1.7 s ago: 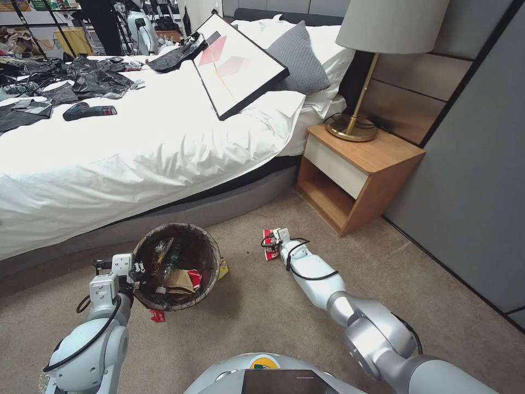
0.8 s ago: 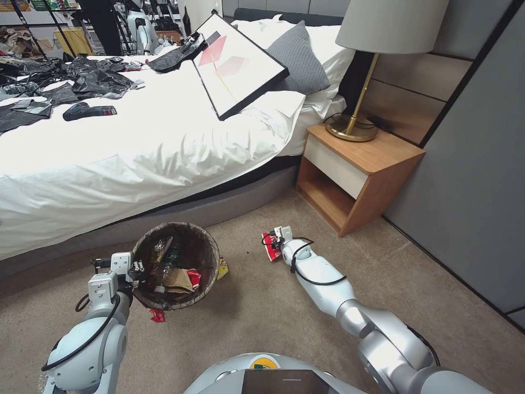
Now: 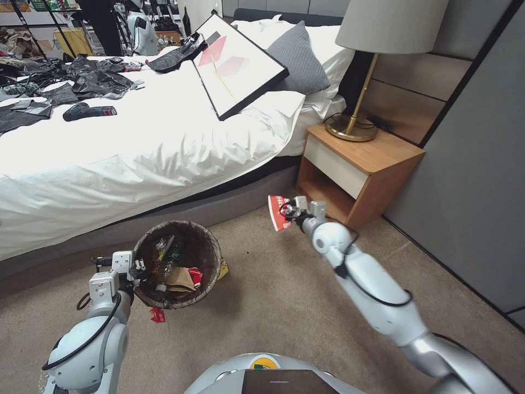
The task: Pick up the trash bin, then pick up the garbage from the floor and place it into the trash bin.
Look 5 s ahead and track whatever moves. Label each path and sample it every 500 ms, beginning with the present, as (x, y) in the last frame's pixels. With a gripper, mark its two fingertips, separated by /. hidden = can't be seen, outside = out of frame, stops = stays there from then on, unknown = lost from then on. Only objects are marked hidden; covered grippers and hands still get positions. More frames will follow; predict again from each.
red and white paper package: (281, 213) (234, 174) (179, 191) (163, 220) (171, 241) (176, 250) (184, 255) (187, 253) (189, 252) stops
robot's right gripper: (283, 205)/(283, 205) (243, 160)/(243, 160) (156, 179)/(156, 179) (164, 212)/(164, 212) (173, 235)/(172, 236) (178, 238)/(174, 241) (186, 224)/(164, 234) (241, 167)/(212, 173) (357, 166)/(324, 168) (393, 206)/(355, 203) (384, 209)/(348, 206)

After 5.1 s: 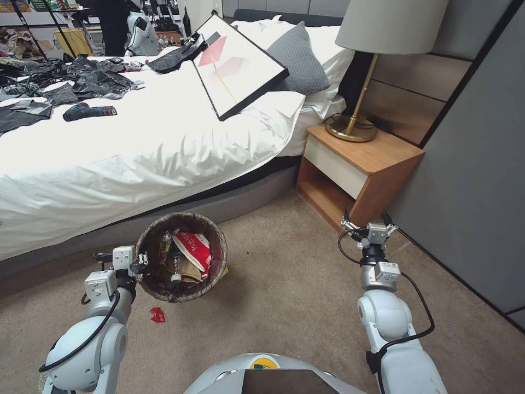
yellow snack wrapper: (218, 262) (221, 261) (227, 260) (236, 257) (249, 256) (260, 255) stops
small red wrapper: (157, 314) (159, 313) (167, 309) (177, 302) hidden (203, 288) (203, 288) hidden hidden hidden hidden
robot's right gripper: (383, 209)/(347, 206) (382, 210)/(346, 207) (382, 211)/(346, 208) (381, 212)/(346, 209) (380, 213)/(345, 210) (382, 213)/(346, 210) (393, 211)/(355, 207) (344, 170)/(314, 174) (280, 191)/(258, 196) (264, 214)/(242, 221) (264, 226)/(242, 232)

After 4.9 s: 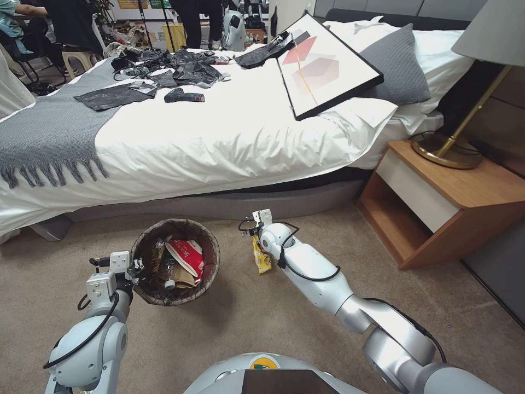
yellow snack wrapper: (262, 255) (262, 255) (262, 255) (262, 255) (261, 254) (262, 253) (265, 241) (266, 219) (249, 198) (202, 202) (173, 231)
robot's right gripper: (263, 222)/(241, 228) (268, 237)/(248, 242) (269, 245)/(249, 251) (267, 247)/(247, 254) (264, 250)/(254, 253) (261, 252)/(261, 252) (264, 240)/(263, 240) (265, 212)/(264, 212) (246, 183)/(246, 183) (169, 193)/(169, 193) (162, 233)/(162, 233)

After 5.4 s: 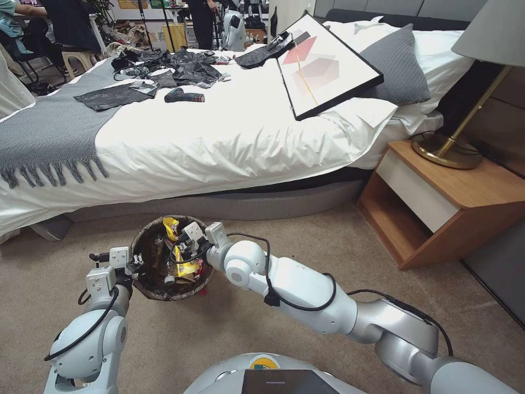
yellow snack wrapper: (181, 248) (184, 250) (178, 256) (181, 263) (184, 269) (186, 274) (186, 274) (189, 278) (190, 279) (191, 277) (188, 275)
robot's right gripper: (171, 244)/(171, 244) (178, 243)/(175, 244) (172, 229)/(152, 241) (174, 217)/(140, 235) (196, 187)/(163, 199) (274, 165)/(246, 171) (349, 176)/(318, 179) (378, 206)/(343, 206) (382, 211)/(346, 211) (379, 211)/(344, 211) (379, 215)/(343, 215)

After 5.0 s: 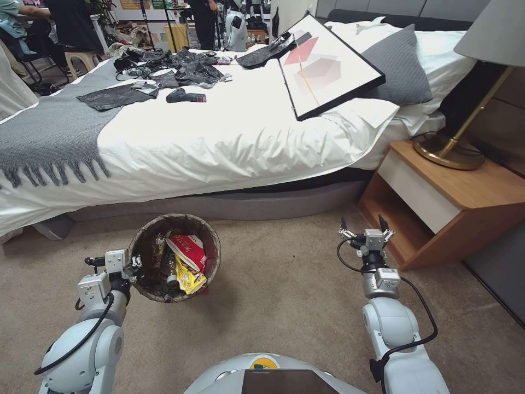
small red wrapper: (203, 288) (215, 282) (225, 279) (235, 277) (245, 275) (254, 275) (260, 275) stops
robot's right gripper: (379, 215)/(343, 215) (376, 215)/(341, 215) (375, 215)/(339, 216) (374, 215)/(339, 216) (374, 216)/(339, 216) (375, 215)/(340, 216) (375, 217)/(340, 217) (373, 218)/(338, 218) (346, 195)/(315, 199) (303, 200)/(278, 206) (267, 213)/(243, 217)

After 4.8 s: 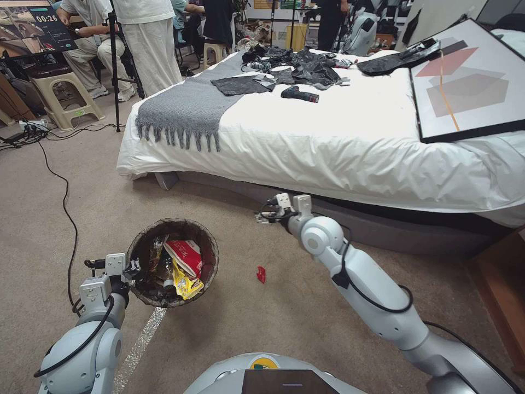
robot's right gripper: (276, 207)/(252, 212) (262, 227)/(239, 230) (261, 242)/(238, 245) (263, 253)/(241, 257) (270, 260)/(247, 264) (272, 267)/(250, 271) (271, 272)/(249, 277) (273, 271)/(252, 275) (272, 280)/(253, 284) (267, 285)/(259, 287) (262, 284)/(262, 284)

